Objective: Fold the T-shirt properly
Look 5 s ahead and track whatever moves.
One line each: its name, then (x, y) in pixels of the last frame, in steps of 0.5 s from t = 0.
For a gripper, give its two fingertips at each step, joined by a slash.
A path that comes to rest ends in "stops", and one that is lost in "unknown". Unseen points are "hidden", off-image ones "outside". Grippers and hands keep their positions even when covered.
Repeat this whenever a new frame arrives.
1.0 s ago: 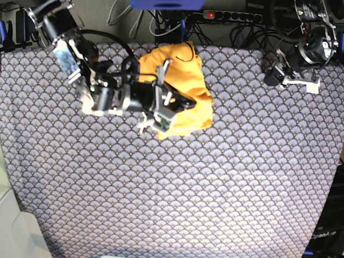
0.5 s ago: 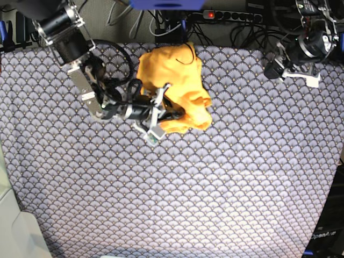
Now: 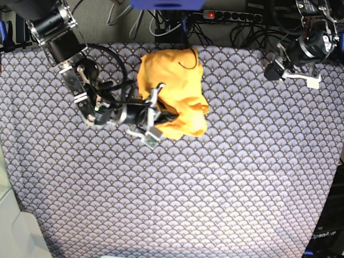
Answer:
robot's left gripper: (266, 79)/(266, 79) (266, 79)/(266, 79) (266, 76)/(266, 76) (266, 76)/(266, 76) (266, 77)/(266, 77) (266, 73)/(266, 73) (266, 74)/(266, 74) (266, 74)/(266, 74) (266, 74)/(266, 74) (266, 72)/(266, 72) (265, 71)/(265, 71)
robot's right gripper: (176, 115)/(175, 116) (204, 116)/(204, 117) (191, 110)/(190, 111) (201, 108)/(201, 109) (191, 73)/(190, 74) (188, 71)/(187, 72) (196, 69)/(195, 69) (191, 59)/(191, 59) (191, 58)/(191, 59) (174, 113)/(173, 114) (167, 127)/(167, 127)

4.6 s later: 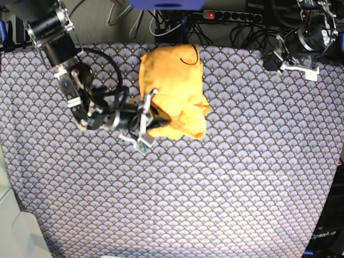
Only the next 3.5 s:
robot's left gripper: (265, 70)/(265, 70) (266, 70)/(266, 71) (278, 70)/(278, 70) (279, 45)/(279, 45) (263, 21)/(263, 21) outside outside (246, 15)/(246, 15)
robot's right gripper: (170, 119)/(169, 119) (169, 123)/(168, 123) (140, 93)/(140, 93) (79, 59)/(78, 59) (52, 32)/(52, 32) (57, 4)/(57, 4) outside (87, 7)/(87, 7)

